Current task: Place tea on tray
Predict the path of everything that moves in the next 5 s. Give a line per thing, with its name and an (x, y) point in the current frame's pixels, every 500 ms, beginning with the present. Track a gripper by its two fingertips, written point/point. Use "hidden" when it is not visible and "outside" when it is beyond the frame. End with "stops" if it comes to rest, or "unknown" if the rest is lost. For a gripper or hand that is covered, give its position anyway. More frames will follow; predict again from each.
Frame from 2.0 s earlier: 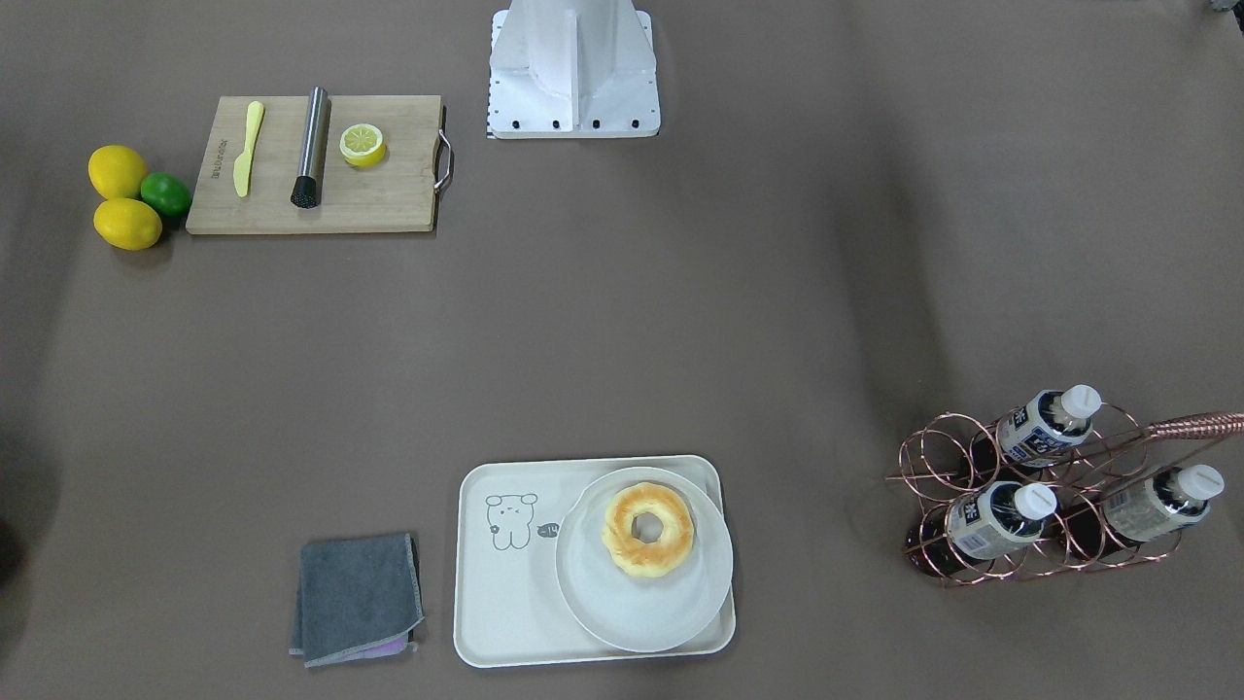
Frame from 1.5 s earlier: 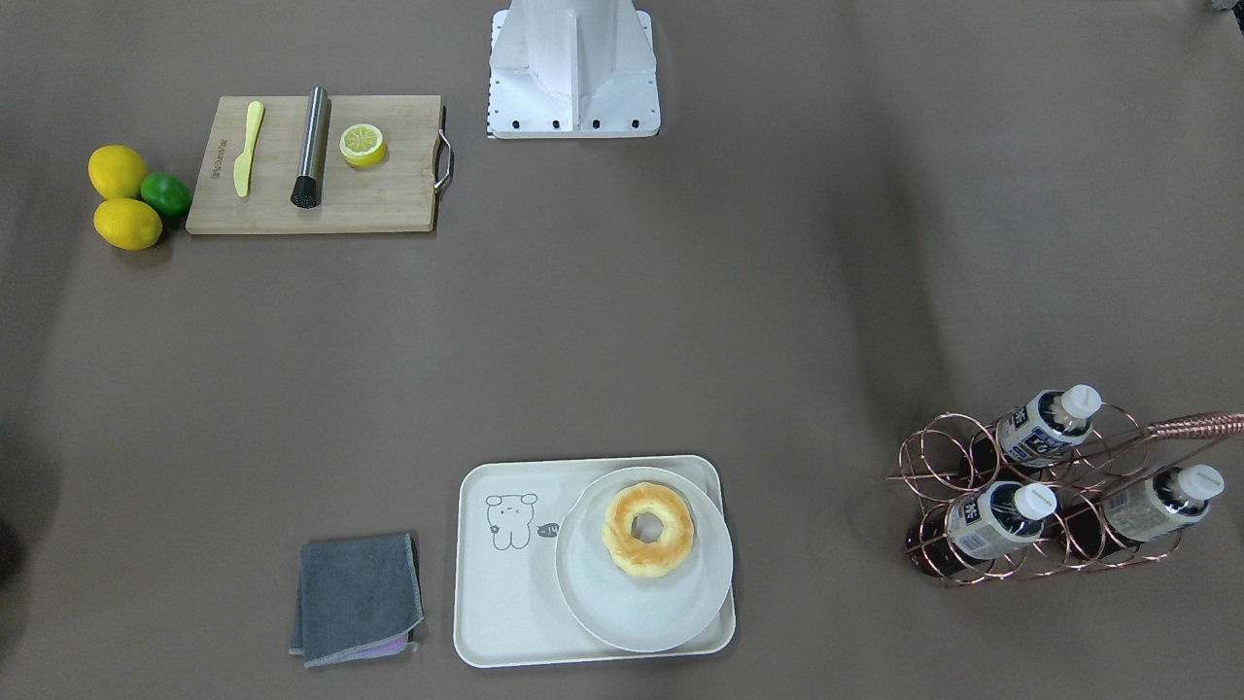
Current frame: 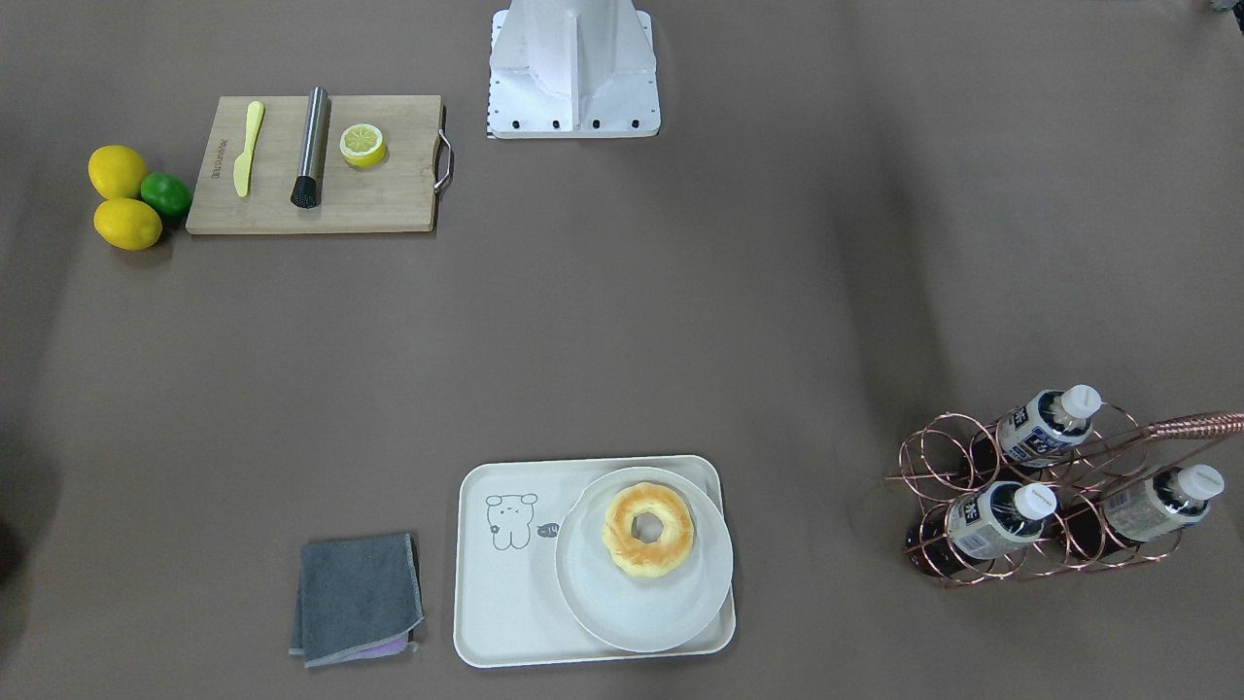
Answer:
robot's left gripper: outside outside outside outside outside outside outside/(1190, 236) (1229, 266)/(1147, 247) (1172, 294)/(1086, 277) (1124, 324)/(1033, 315) (1100, 368)/(1013, 359)

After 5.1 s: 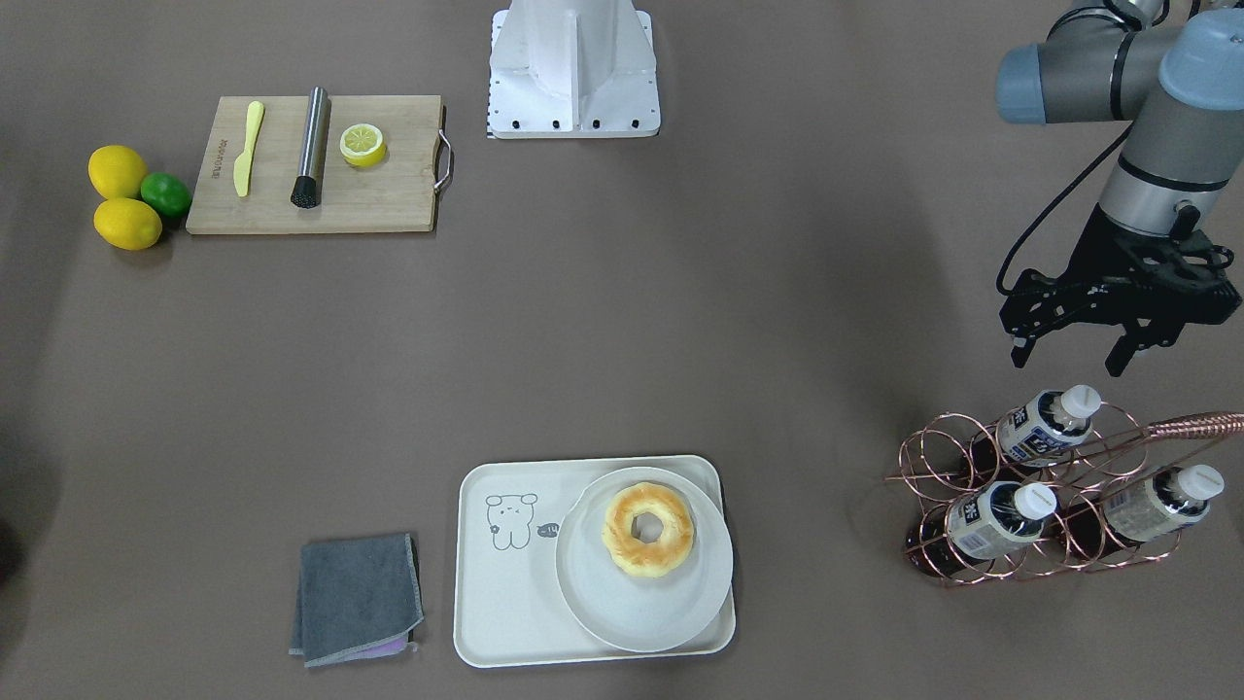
tea bottle with white cap: (1028, 434) (1028, 434) (1028, 434) (1028, 434) (1040, 427) (1084, 404) (1103, 377) (977, 323) (851, 270) (700, 255) (632, 253)
robot's left gripper: (1099, 370)/(1013, 361) (1112, 388)/(1027, 380) (1115, 400)/(1034, 394) (1104, 403)/(1036, 399) (1084, 407)/(1052, 405) (1136, 407)/(1102, 405) (1210, 338)/(1171, 337) (1157, 255)/(1119, 253) (920, 222)/(887, 222) (724, 197)/(692, 200) (637, 205)/(607, 208)

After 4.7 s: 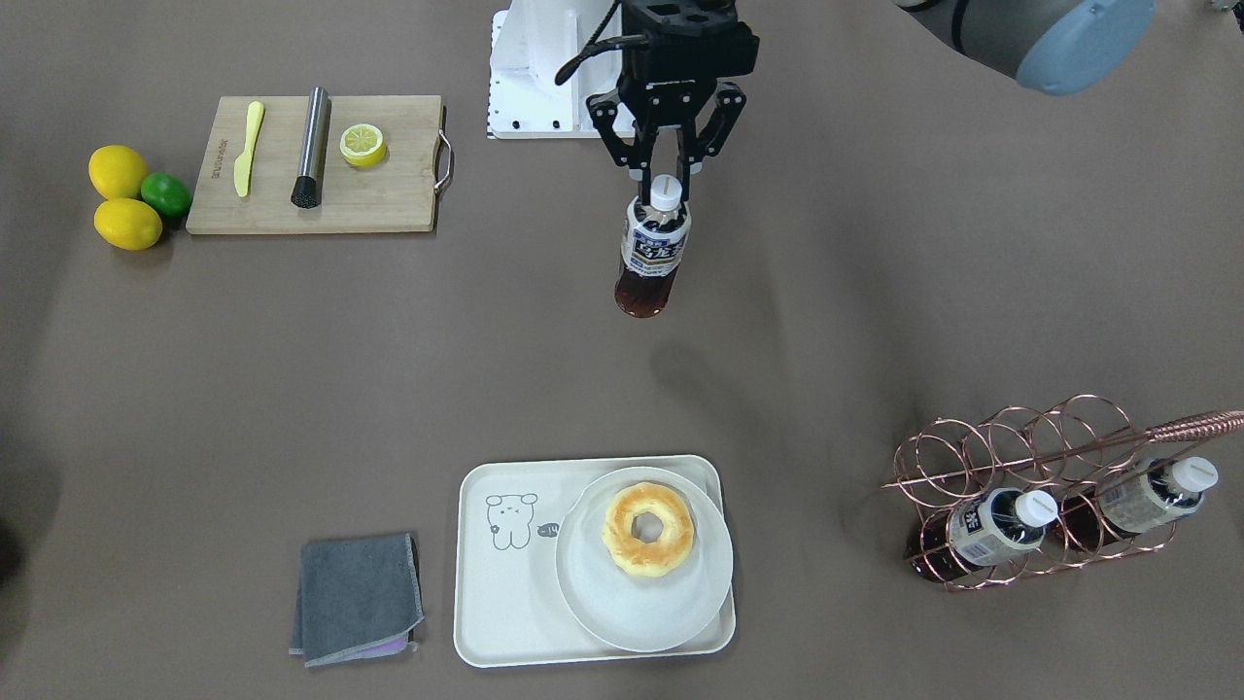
tea bottle with white cap: (653, 251) (622, 254) (595, 257) (596, 262) (592, 262) stops
robot's left gripper: (684, 198)/(653, 201) (624, 207)/(595, 210) (613, 207)/(585, 210) (615, 210)/(587, 213) (610, 216)/(581, 218) (631, 201)/(554, 204) (661, 234)/(580, 232) (757, 295)/(673, 291) (909, 313)/(827, 316) (1151, 305)/(1057, 305) outside/(1208, 260)
robot's right gripper: outside outside outside outside outside outside outside outside outside outside (256, 310)/(162, 333)

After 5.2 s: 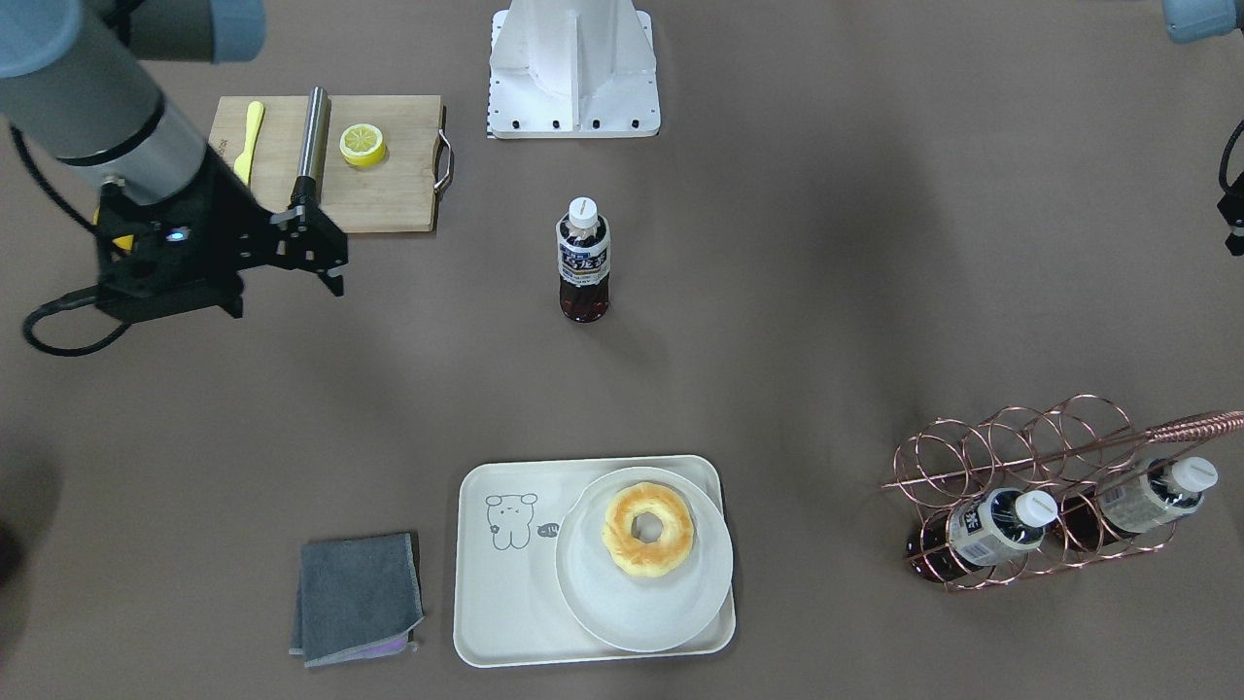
tea bottle with white cap: (583, 262) (583, 262) (583, 262) (583, 262) (583, 262) (584, 262) (584, 262) (575, 291) (546, 373) (516, 454) (498, 512)
robot's left gripper: outside/(1231, 252) outside outside stops
robot's right gripper: (340, 290)/(247, 311) (507, 227)/(418, 232) (594, 198)/(513, 203) (619, 207)/(539, 210) (610, 218)/(553, 220) (602, 222)/(558, 224) (602, 221)/(562, 222) (600, 221)/(571, 222) (576, 242)/(543, 244) (529, 375)/(491, 376) (496, 503)/(457, 504)

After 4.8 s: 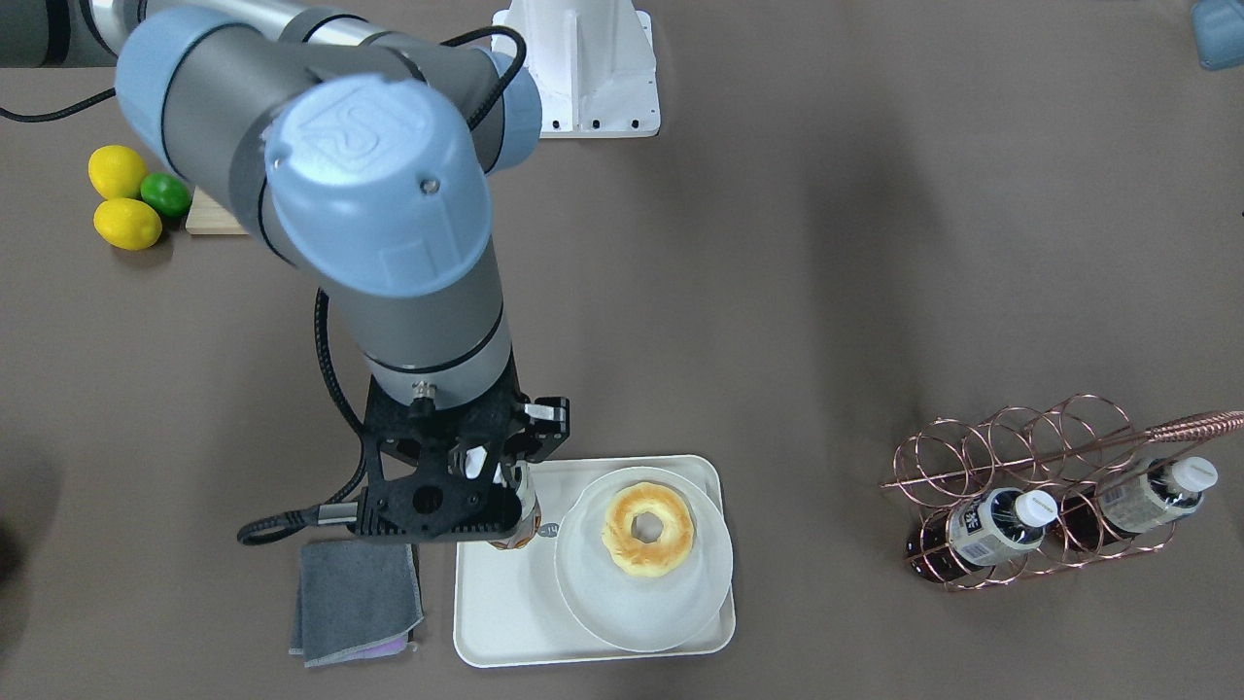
tea bottle with white cap: (500, 502) (496, 526) (494, 546) stops
robot's right gripper: (509, 465)/(470, 467) (493, 523)/(455, 524) (501, 534)/(464, 536) (511, 529)/(475, 531) (516, 525)/(459, 529) (532, 506)/(425, 513) (466, 393)/(354, 397) (253, 347)/(141, 360) outside outside outside

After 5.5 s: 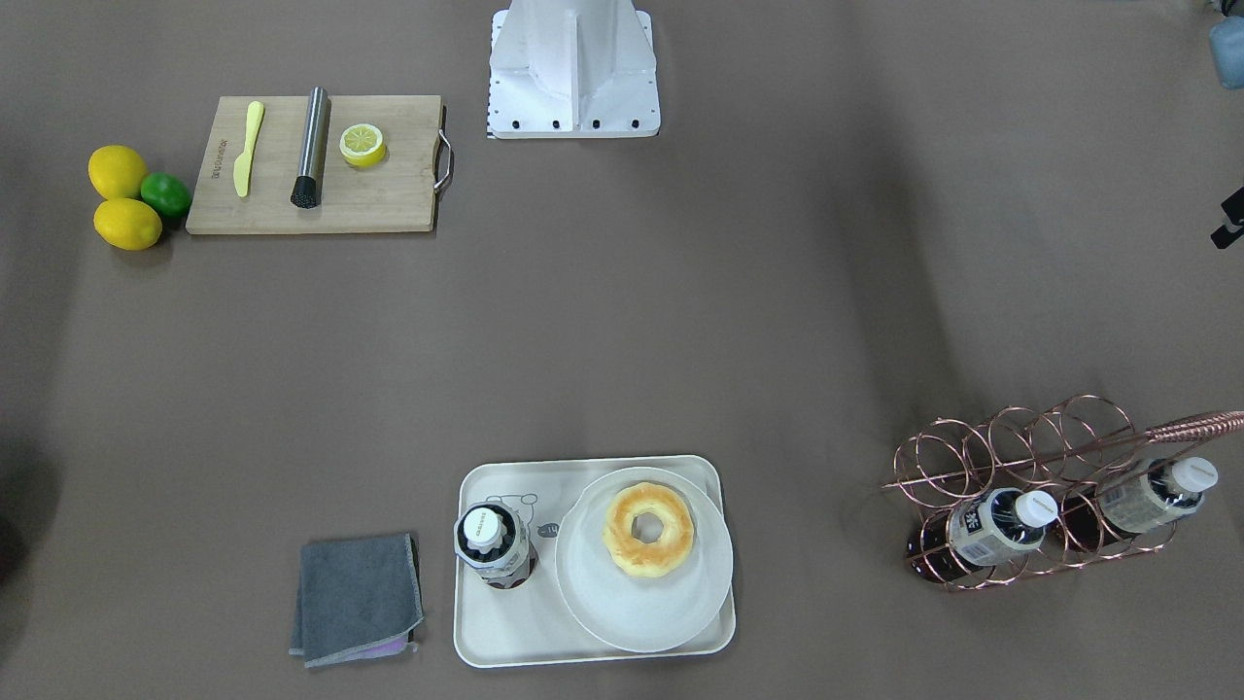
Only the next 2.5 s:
robot's left gripper: outside/(1214, 244) outside/(1242, 226) outside outside stops

